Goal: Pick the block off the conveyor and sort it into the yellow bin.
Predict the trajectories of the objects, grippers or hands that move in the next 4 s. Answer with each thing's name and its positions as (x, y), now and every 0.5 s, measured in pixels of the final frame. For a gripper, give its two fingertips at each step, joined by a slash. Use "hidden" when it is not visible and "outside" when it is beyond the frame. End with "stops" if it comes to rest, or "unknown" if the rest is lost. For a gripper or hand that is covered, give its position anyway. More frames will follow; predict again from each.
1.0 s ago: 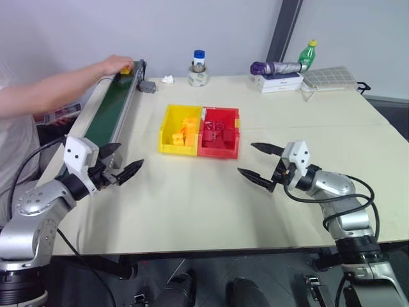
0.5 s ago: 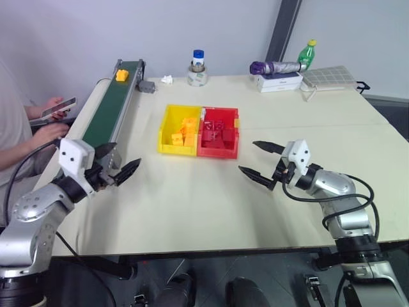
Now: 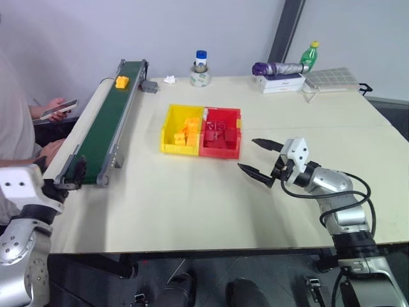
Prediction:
yellow toy block: (122, 82) (123, 90) (118, 98) (114, 107) (106, 119) (98, 131) (109, 136) (142, 130) (175, 124)
left gripper: (47, 156)/(84, 157) (50, 155)/(86, 154) (53, 153)/(88, 152) (60, 149)/(93, 148) (69, 143)/(99, 143) (77, 137)/(104, 139) (96, 130)/(119, 131) (129, 115)/(153, 116) (162, 100)/(187, 100)

